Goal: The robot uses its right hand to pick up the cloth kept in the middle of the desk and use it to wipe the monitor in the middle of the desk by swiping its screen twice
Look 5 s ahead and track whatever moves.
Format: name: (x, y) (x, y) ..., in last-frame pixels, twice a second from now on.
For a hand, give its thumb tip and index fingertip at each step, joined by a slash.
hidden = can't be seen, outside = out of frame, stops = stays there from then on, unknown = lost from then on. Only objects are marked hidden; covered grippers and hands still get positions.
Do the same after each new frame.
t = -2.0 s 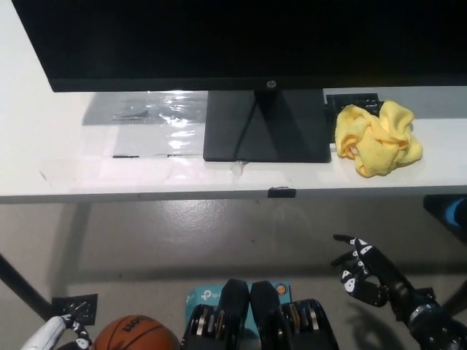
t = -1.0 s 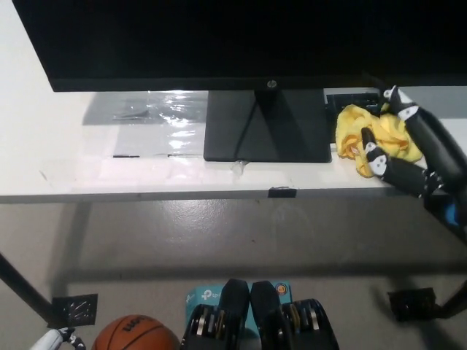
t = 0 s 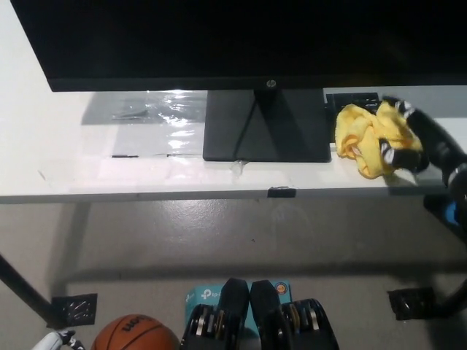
yellow cloth: (377, 139) (377, 141) (377, 145) (383, 154) (398, 152) (434, 129) (461, 85) (452, 68) (383, 65) (293, 55) (229, 41)
right hand: (382, 140)/(383, 98) (375, 143)/(376, 103) (376, 169)/(370, 132) (391, 165)/(389, 138) (403, 161)/(405, 133) (439, 129)/(447, 100) outside (459, 55)/(466, 29) (385, 48)/(399, 27) (292, 39)/(309, 16) (226, 18)/(242, 4)

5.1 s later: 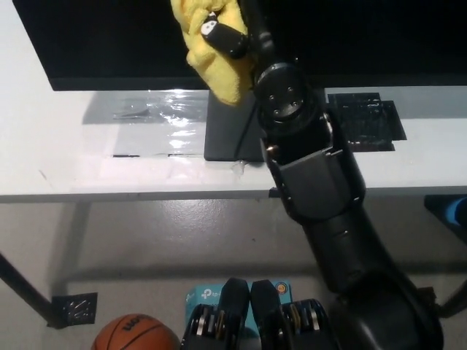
yellow cloth: (216, 38) (278, 61) (368, 89) (428, 86) (411, 68) (352, 50) (282, 40) (248, 40) (284, 72) (366, 127) (403, 148)
black monitor: (263, 57) (264, 57) (263, 57) (259, 57) (255, 57) (248, 55) (254, 54) (260, 54) stops
right hand: (212, 14)/(229, 1) (279, 40)/(294, 23) (373, 72)/(387, 53) (437, 68)/(451, 51) (417, 47)/(433, 31) (358, 26)/(374, 10) (285, 12)/(302, 1) (249, 11)/(267, 0) (287, 49)/(302, 30) (369, 112)/(382, 90) (404, 130)/(419, 104)

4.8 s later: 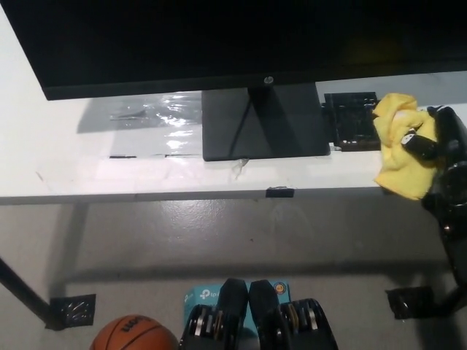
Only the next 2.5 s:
yellow cloth: (407, 146) (397, 152) stops
right hand: (412, 130)/(425, 110) (393, 131)/(409, 96) (398, 117)/(419, 74) (425, 127)/(443, 83) (384, 238)/(383, 207) (359, 266)/(350, 240)

